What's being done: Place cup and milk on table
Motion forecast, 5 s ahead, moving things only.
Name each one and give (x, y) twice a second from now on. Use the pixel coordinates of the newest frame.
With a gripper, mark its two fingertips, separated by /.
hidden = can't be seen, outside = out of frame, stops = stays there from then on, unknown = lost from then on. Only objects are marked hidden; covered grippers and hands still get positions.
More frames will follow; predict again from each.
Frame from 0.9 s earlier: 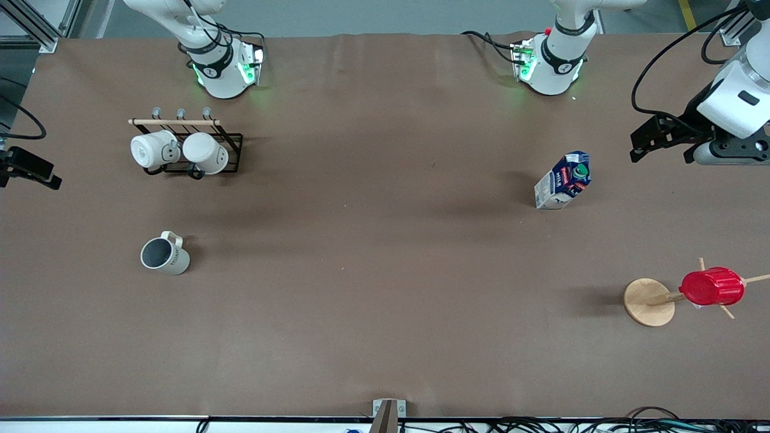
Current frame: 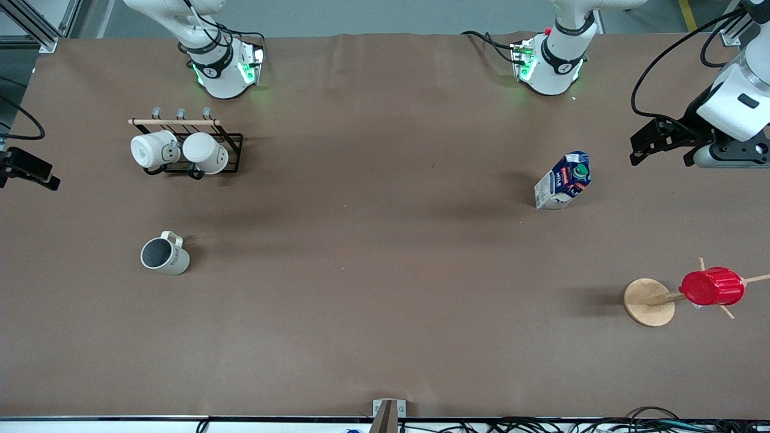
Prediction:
grey mug: (165, 253) (165, 253) (165, 253) (165, 253) (165, 253) (166, 256) (188, 256) (272, 242) (351, 216) (388, 203) (393, 201)
blue and white milk carton: (562, 182) (562, 182) (562, 182) (562, 182) (562, 182) (562, 182) (562, 182) (563, 185) (571, 195) (578, 213) (579, 225)
robot's left gripper: (634, 162)/(684, 163) (631, 173)/(678, 173) (604, 187)/(645, 187) (578, 188)/(615, 188) (563, 190)/(597, 189) (559, 186)/(592, 185) (557, 182)/(589, 181) (566, 181)/(578, 181) (578, 189)/(585, 189) (591, 207)/(594, 207) (590, 222)/(594, 222)
robot's right gripper: (7, 183)/(56, 186) (37, 197)/(81, 199) (104, 222)/(140, 224) (127, 241)/(160, 241) (138, 249)/(164, 249) (151, 259)/(155, 259) (167, 260)/(168, 260) (258, 249)/(260, 249) (346, 217)/(348, 217) (373, 206)/(374, 206) (372, 205)/(387, 203)

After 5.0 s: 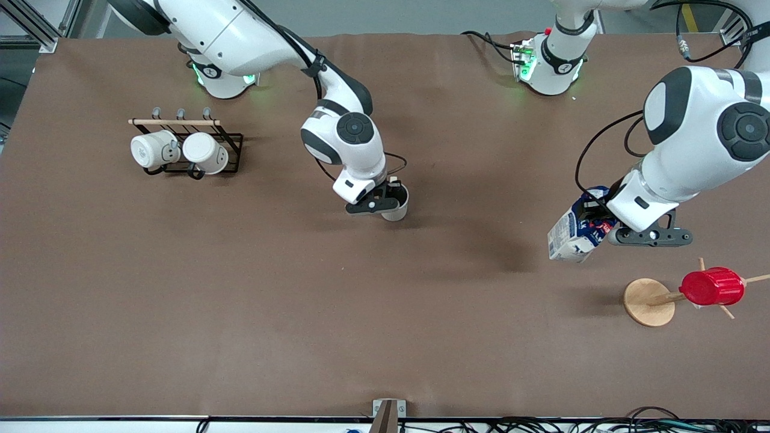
blue and white milk carton: (579, 226) (547, 223) (485, 215) hidden hidden hidden hidden (423, 197) stops
robot's left gripper: (591, 222)/(594, 222) (558, 219)/(561, 219) (480, 206)/(483, 206) (430, 205)/(435, 205) (426, 200)/(432, 201) (424, 201)/(433, 202) (413, 201)/(442, 204) (473, 208)/(504, 207) (548, 196)/(580, 194) (569, 177)/(603, 176) (585, 177)/(627, 176)
robot's right gripper: (371, 205)/(387, 203) (278, 219)/(316, 226) (135, 209)/(177, 222) (4, 179)/(53, 181) (9, 180)/(59, 180) stops

